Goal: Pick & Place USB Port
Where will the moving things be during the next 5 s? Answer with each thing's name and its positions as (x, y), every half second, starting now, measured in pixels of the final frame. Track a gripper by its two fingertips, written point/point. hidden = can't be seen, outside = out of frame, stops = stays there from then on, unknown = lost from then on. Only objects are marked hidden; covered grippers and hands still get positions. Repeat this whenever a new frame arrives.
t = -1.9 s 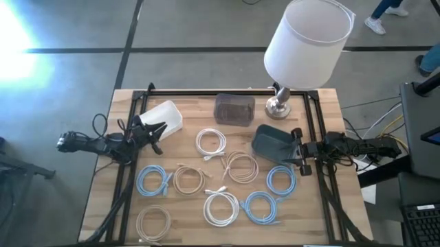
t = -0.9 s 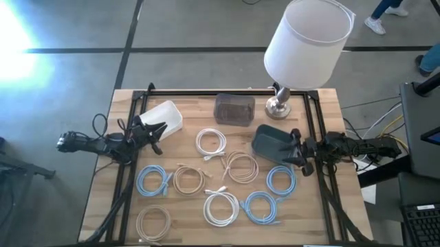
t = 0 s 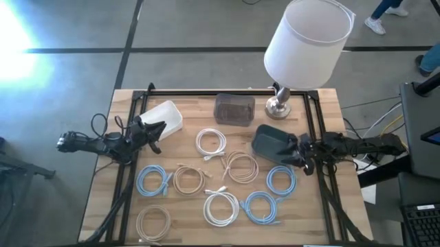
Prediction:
coiled blue cable: (280, 180) (280, 180) (280, 180) (280, 179) (277, 171) (272, 160) (271, 147) (278, 138) (281, 136) (279, 142) (278, 143)
coiled blue cable: (261, 208) (261, 208) (261, 208) (261, 208) (260, 203) (258, 194) (256, 189) stops
robot's right gripper: (281, 161)/(277, 155) (280, 180)/(276, 174) (279, 198)/(279, 191) (277, 195)/(278, 187) (277, 191)/(277, 191) (266, 180)/(266, 179) (263, 163)/(263, 163) (269, 143)/(269, 143) (269, 141)/(271, 139) (260, 146)/(264, 140) (261, 179)/(263, 173)

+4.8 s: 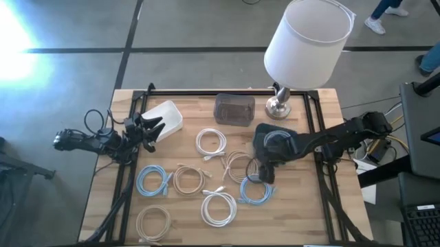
coiled blue cable: (256, 189) (257, 191) (259, 192) (263, 173) (268, 144) (274, 138) (275, 138) (274, 138) (274, 141) stops
robot's left gripper: (163, 119)/(166, 124) (164, 120)/(167, 125) (164, 120)/(166, 125) (164, 120)/(166, 125) (164, 120)/(166, 125) (164, 120)/(166, 125) (163, 119)/(166, 123) (163, 119)/(166, 123) (164, 120)/(165, 125) (176, 125)/(178, 131) (203, 138)/(205, 145)
robot's right gripper: (259, 169)/(260, 163) (263, 183)/(264, 177) (262, 182)/(262, 182) (269, 163)/(269, 163) (279, 132)/(279, 132) (286, 129)/(287, 128) (286, 133)/(289, 131) (282, 139)/(287, 134) (272, 135)/(276, 129) (257, 137)/(259, 130) (257, 140)/(259, 133)

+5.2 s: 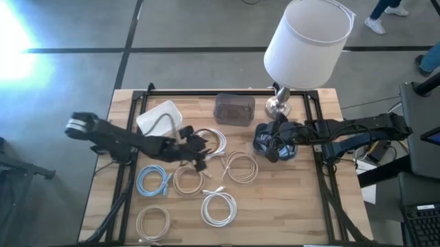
coiled white cable: (211, 143) (211, 143) (210, 142) (206, 140) (195, 121) (164, 113) (158, 113) (154, 113) (158, 117) stops
robot's left gripper: (209, 141)/(212, 148) (220, 151)/(223, 157) (216, 148)/(219, 154) (217, 148)/(217, 149) (206, 129)/(207, 130) (178, 119)/(180, 121) (165, 119)/(167, 120) (167, 119)/(169, 122) (167, 117)/(171, 123) (185, 118)/(189, 124) (217, 152)/(218, 161)

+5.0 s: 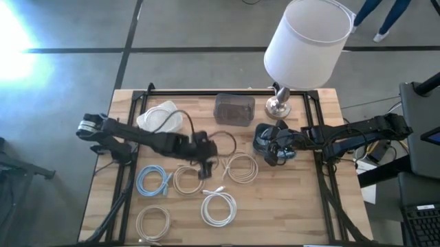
coiled white cable: (219, 209) (219, 209) (218, 207) (221, 205) (208, 175) (184, 135) (167, 119) (162, 119) stops
robot's left gripper: (217, 152)/(218, 161) (222, 186)/(223, 194) (221, 193)/(221, 201) (222, 192)/(222, 192) (213, 164)/(214, 165) (172, 119)/(172, 119) (155, 109)/(155, 109) (158, 110)/(158, 110) (152, 110)/(153, 111) (149, 110)/(153, 113) (160, 115)/(164, 118)

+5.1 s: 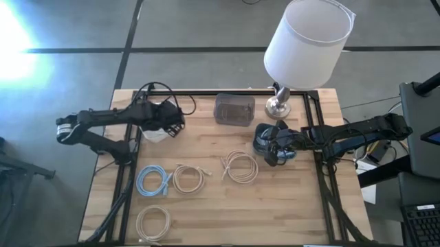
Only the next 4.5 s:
coiled beige cable: (189, 178) (189, 178) (189, 178) (188, 178) (194, 168) (209, 144) (223, 122) (233, 109) stops
robot's left gripper: (165, 115)/(169, 118) (193, 140)/(195, 145) (196, 162)/(197, 168) (190, 163)/(191, 168) (196, 165)/(196, 167) (207, 136)/(208, 138) (217, 107)/(218, 108) (226, 94)/(227, 96) (231, 92)/(232, 93) (229, 89)/(232, 94)

